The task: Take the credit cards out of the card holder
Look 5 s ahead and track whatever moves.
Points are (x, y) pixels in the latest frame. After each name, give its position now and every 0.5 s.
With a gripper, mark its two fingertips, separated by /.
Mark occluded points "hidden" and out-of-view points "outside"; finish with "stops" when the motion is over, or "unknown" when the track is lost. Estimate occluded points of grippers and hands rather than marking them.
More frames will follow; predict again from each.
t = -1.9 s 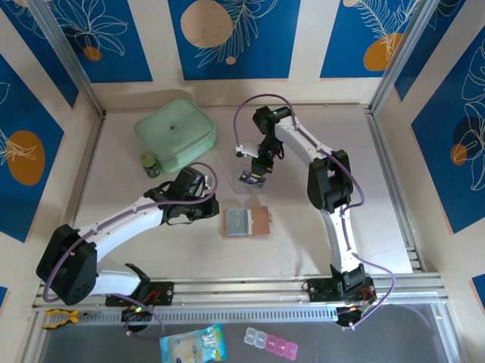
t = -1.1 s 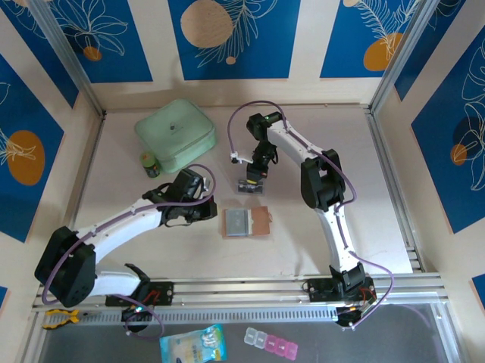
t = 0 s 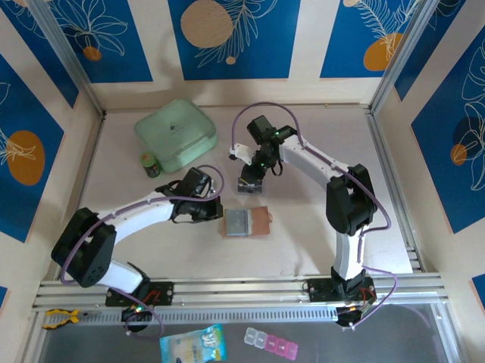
robot's left gripper: (222, 212)/(223, 212) (225, 218)/(225, 217) (225, 221)/(225, 221) (224, 222)/(225, 222) (224, 223)/(224, 222) (224, 223)/(224, 223) (224, 222)/(224, 222) (226, 217)/(226, 217) (231, 216)/(233, 215) (238, 217)/(242, 216) (240, 216)/(244, 215)
robot's right gripper: (252, 173)/(254, 170) (254, 187)/(256, 186) (252, 198)/(255, 198) (240, 205)/(248, 207) (240, 210)/(247, 212) (242, 213)/(249, 214) (245, 212)/(252, 214) (246, 212)/(253, 214) (247, 213)/(254, 215) stops

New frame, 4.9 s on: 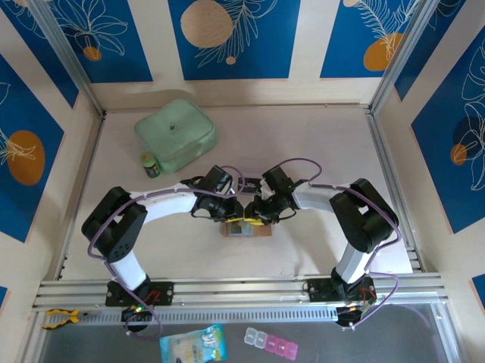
robot's left gripper: (240, 217)/(244, 216) (239, 217)/(244, 216) (242, 217)/(246, 215) (249, 213)/(253, 211) (258, 215)/(264, 213) (261, 214)/(268, 212) (249, 210)/(254, 208) (231, 216)/(233, 215) (231, 219)/(231, 219) stops
robot's right gripper: (250, 213)/(256, 215) (252, 213)/(256, 215) (252, 212)/(257, 215) (261, 201)/(266, 204) (273, 201)/(280, 205) (276, 202)/(283, 206) (266, 202)/(273, 205) (250, 208)/(256, 210) stops

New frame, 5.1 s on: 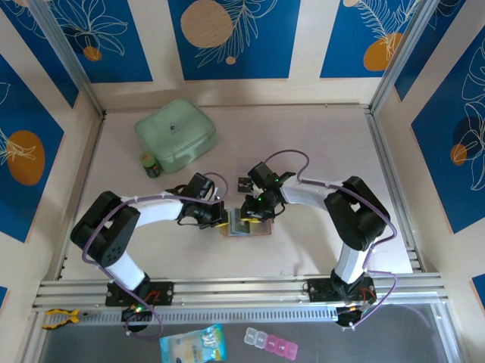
black credit card: (242, 222) (242, 222) (242, 222) (242, 222) (242, 222) (242, 222) (242, 222) (242, 222) (246, 221) (253, 217) (259, 201)
robot's right gripper: (249, 211)/(255, 213) (251, 210)/(258, 211) (246, 210)/(252, 211) (248, 212)/(253, 213) (249, 211)/(255, 212) (254, 211)/(259, 212) (253, 214)/(258, 216) (250, 213)/(254, 214) (254, 211)/(256, 212) (264, 210)/(264, 210) (269, 191)/(269, 191)

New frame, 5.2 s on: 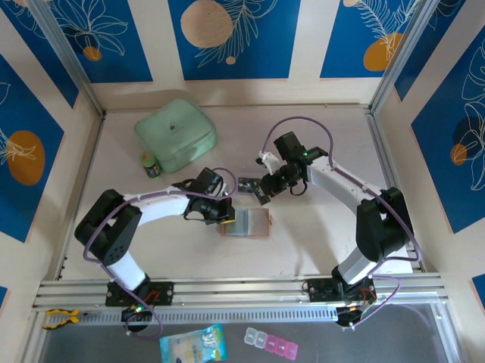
black credit card: (261, 193) (255, 175) (254, 179) (252, 182) (250, 185) stops
robot's left gripper: (236, 218)/(236, 218) (232, 215)/(233, 214) (226, 216)/(227, 216) (224, 217)/(226, 216) (225, 219)/(225, 218) (225, 225)/(225, 225) stops
robot's right gripper: (271, 185)/(271, 185) (267, 168)/(267, 167) (262, 169)/(262, 169) (262, 173)/(263, 171) (264, 171)/(266, 169) (261, 181)/(263, 180) (251, 189)/(253, 189) (244, 199)/(249, 201) (238, 208)/(245, 210) (237, 210)/(245, 212) (241, 211)/(248, 213)

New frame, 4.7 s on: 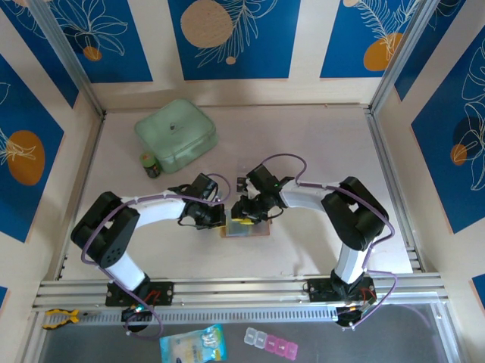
robot's left gripper: (225, 223)/(225, 223) (225, 222)/(225, 222) (225, 217)/(226, 217) (231, 215)/(236, 214) (234, 218)/(238, 217) (238, 215)/(242, 214) (235, 216)/(238, 215) (233, 216)/(237, 215) (231, 219)/(237, 217) (233, 219)/(238, 217) (236, 217)/(241, 215)
robot's right gripper: (238, 212)/(246, 214) (243, 211)/(251, 213) (246, 212)/(254, 214) (247, 213)/(254, 215) (246, 213)/(252, 215) (248, 209)/(254, 211) (245, 213)/(249, 215) (247, 215)/(251, 217) (247, 215)/(252, 217) (248, 215)/(252, 216) (251, 208)/(254, 210)

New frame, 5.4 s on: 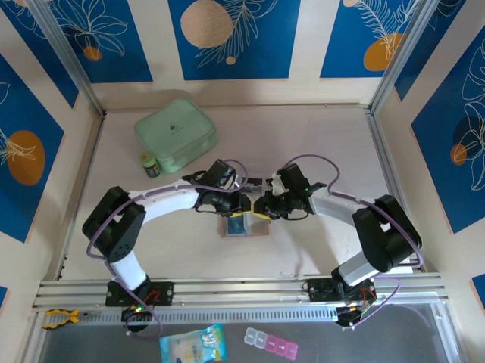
robot's left gripper: (245, 211)/(251, 209) (255, 216)/(260, 214) (262, 210)/(269, 208) (249, 211)/(255, 209) (228, 218)/(232, 216) (228, 221)/(228, 221) (228, 221)/(228, 221) (227, 221)/(228, 221) (227, 221)/(228, 221) (227, 220)/(227, 220) (232, 215)/(233, 214)
robot's right gripper: (259, 205)/(263, 207) (271, 203)/(275, 204) (275, 203)/(279, 205) (267, 204)/(271, 206) (247, 210)/(251, 212) (242, 213)/(247, 214) (244, 213)/(249, 214) (244, 213)/(249, 214) (246, 213)/(252, 214) (248, 212)/(254, 212) (251, 211)/(257, 212)

